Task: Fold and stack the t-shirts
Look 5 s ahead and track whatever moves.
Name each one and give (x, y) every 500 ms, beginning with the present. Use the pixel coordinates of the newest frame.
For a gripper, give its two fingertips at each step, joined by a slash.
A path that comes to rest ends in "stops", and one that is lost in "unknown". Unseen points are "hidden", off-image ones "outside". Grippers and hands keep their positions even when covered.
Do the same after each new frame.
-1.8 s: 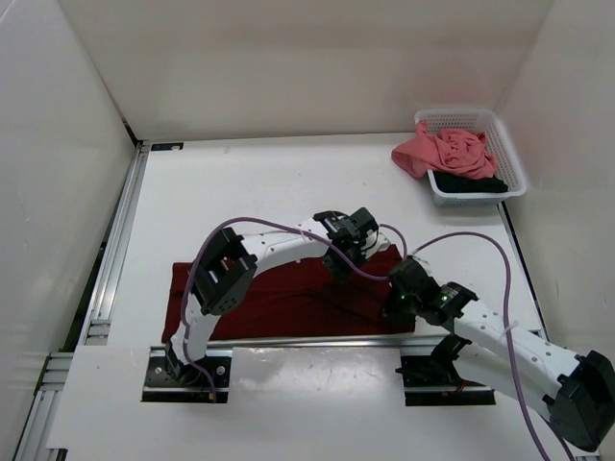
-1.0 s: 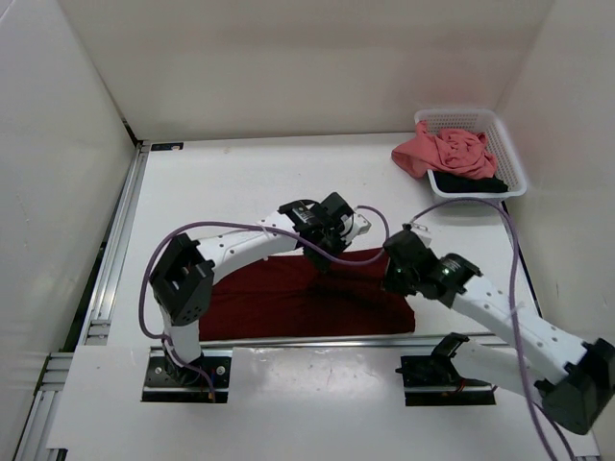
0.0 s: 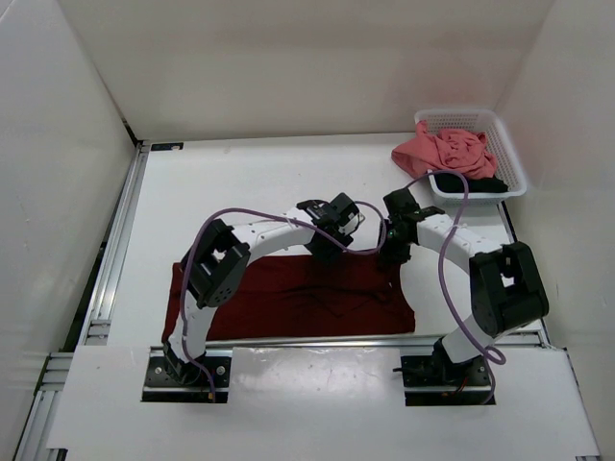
dark red t-shirt: (288, 296) (288, 296) (288, 296) (288, 296) (288, 296) (288, 296) (285, 293) (277, 264) (278, 244) stops
robot's left gripper: (311, 249)/(324, 263) (281, 237)/(302, 254) (181, 243)/(209, 246) (169, 272)/(196, 272) (164, 271)/(192, 268) (164, 270)/(191, 268) (162, 269)/(190, 267) (156, 265)/(185, 261) (173, 268)/(201, 267) (161, 277)/(190, 273) (160, 280)/(190, 276)
robot's right gripper: (377, 260)/(388, 262) (369, 271)/(369, 271) (364, 275)/(383, 281) (395, 320)/(418, 334) (390, 324)/(409, 337) (392, 305)/(413, 317) (400, 317)/(402, 319) (375, 234)/(375, 234) (352, 168)/(375, 175) (297, 277)/(315, 282) (242, 315)/(256, 322)

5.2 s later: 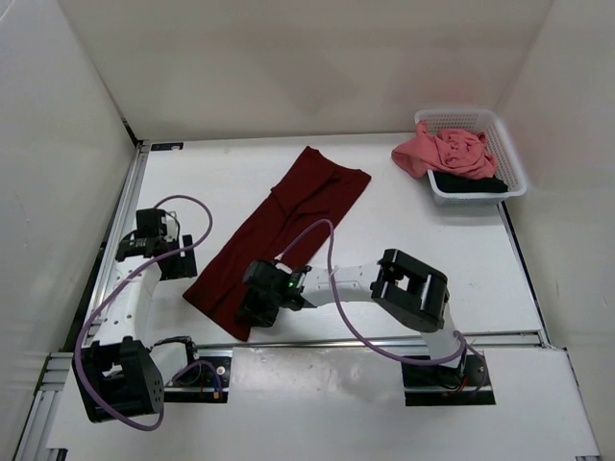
dark red t-shirt: (277, 243) (277, 243) (280, 244) (302, 243) (311, 246) stops
robot's left gripper: (159, 279)/(189, 274) (161, 277)/(191, 272) (160, 276)/(191, 271) (210, 260)/(238, 271) (242, 315)/(255, 343) (251, 319)/(262, 341) (263, 306)/(275, 322) (255, 322)/(266, 342) (258, 328)/(268, 349) (259, 325)/(269, 341) (260, 329)/(265, 336)
robot's right gripper: (237, 314)/(251, 322) (247, 317)/(256, 323) (252, 322)/(252, 322) (326, 312)/(326, 312) (336, 327)/(336, 327) stops

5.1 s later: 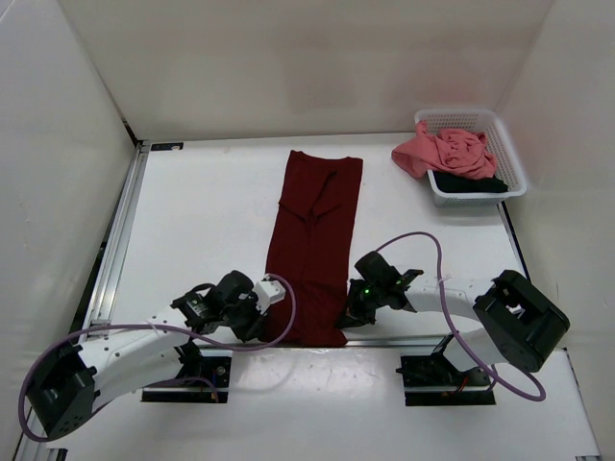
dark red t-shirt: (313, 250) (313, 246) (315, 216) (317, 211) (317, 210) (317, 209) (317, 209) (317, 209) (319, 207) stops
robot's left gripper: (262, 333)/(263, 334) (270, 316)/(270, 316) (276, 228)/(276, 228) (282, 206)/(282, 206) (284, 197)/(284, 197) (271, 185)/(288, 190) (263, 208)/(280, 213) (265, 221)/(282, 227) (264, 226)/(281, 233) (260, 236)/(277, 242) (260, 236)/(277, 242)
robot's right gripper: (336, 324)/(336, 324) (334, 314)/(334, 314) (343, 246)/(343, 246) (346, 220)/(346, 220) (350, 220)/(350, 221) (358, 199)/(363, 202) (345, 224)/(355, 229) (340, 227)/(350, 232) (344, 219)/(344, 219) (348, 199)/(354, 205) (347, 182)/(354, 185)

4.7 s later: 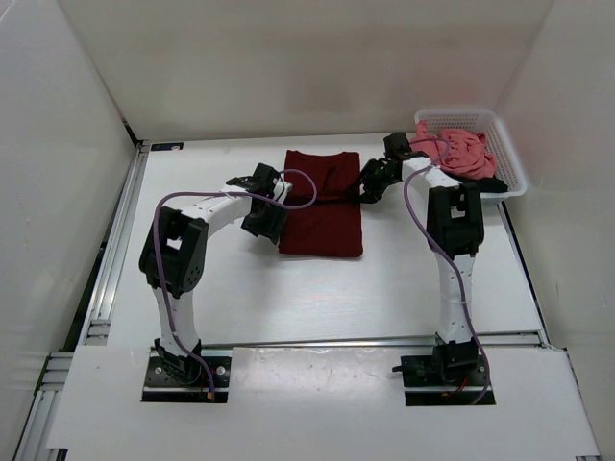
dark red t-shirt: (322, 205) (322, 205) (322, 205) (321, 205) (315, 221) (302, 256) (299, 269) (303, 258) (303, 252) (302, 248) (301, 246)
robot's left gripper: (260, 236)/(277, 242) (261, 236)/(278, 242) (273, 237)/(291, 244) (282, 248)/(287, 250) (281, 257)/(281, 257) (255, 297)/(255, 297) (255, 270)/(255, 270) (268, 234)/(268, 234) (263, 231)/(265, 232) (235, 198)/(248, 199) (264, 235)/(277, 238)
robot's right gripper: (345, 192)/(354, 201) (336, 182)/(344, 185) (350, 248)/(366, 254) (351, 250)/(360, 255) (354, 259)/(354, 259) (342, 309)/(342, 309) (336, 284)/(336, 284) (347, 244)/(347, 244) (340, 225)/(345, 228) (345, 210)/(347, 211) (326, 221)/(326, 221)

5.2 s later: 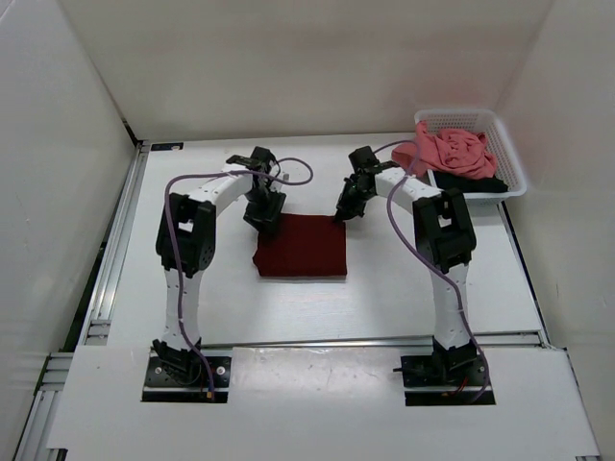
dark red t-shirt: (301, 246) (301, 246) (301, 246) (293, 240) (242, 198) (188, 167) (174, 157) stops
pink t-shirt: (445, 153) (445, 153) (445, 153) (445, 153) (445, 153) (445, 153) (445, 153) (445, 153) (445, 153) (445, 151) (447, 131)
robot's left gripper: (261, 230)/(274, 233) (251, 221)/(276, 225) (256, 253)/(277, 256) (266, 250)/(266, 250) (207, 202)/(207, 202) (158, 171)/(158, 171) (144, 163)/(145, 163) (123, 162)/(148, 155) (187, 135)/(215, 134) (196, 186)/(221, 182) (174, 158)/(208, 159)
robot's right gripper: (334, 220)/(334, 220) (343, 207)/(345, 208) (364, 224)/(368, 225) (392, 214)/(398, 216) (386, 183)/(392, 185) (384, 183)/(389, 184) (384, 184)/(390, 186) (384, 184)/(391, 186) (447, 130)/(473, 147) (457, 157)/(457, 157) (491, 81)/(491, 81)

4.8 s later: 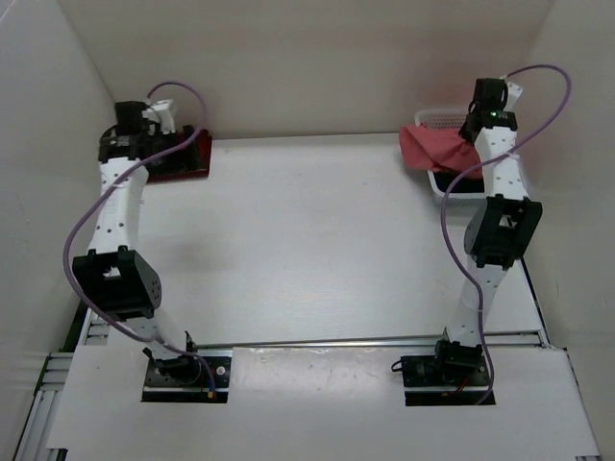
pink t-shirt: (446, 149) (448, 108) (280, 229) (277, 236) (274, 236) (264, 234) (254, 232) (226, 200) (255, 279) (264, 279) (271, 274)
robot's left gripper: (177, 170)/(206, 166) (145, 173)/(183, 171) (158, 196)/(193, 195) (152, 218)/(188, 216) (121, 234)/(158, 227) (101, 223)/(140, 212) (95, 221)/(135, 209) (132, 208)/(170, 203) (218, 233)/(248, 243) (269, 300)/(282, 326) (283, 307)/(283, 308)
robot's right gripper: (475, 138)/(475, 138) (442, 49)/(442, 49) (334, 116)/(334, 116) (324, 182)/(353, 182) (221, 265)/(244, 245) (219, 277)/(227, 270) (197, 225)/(197, 225) (330, 154)/(330, 154) (363, 247)/(363, 247) (385, 260)/(385, 260) (394, 257)/(394, 257)

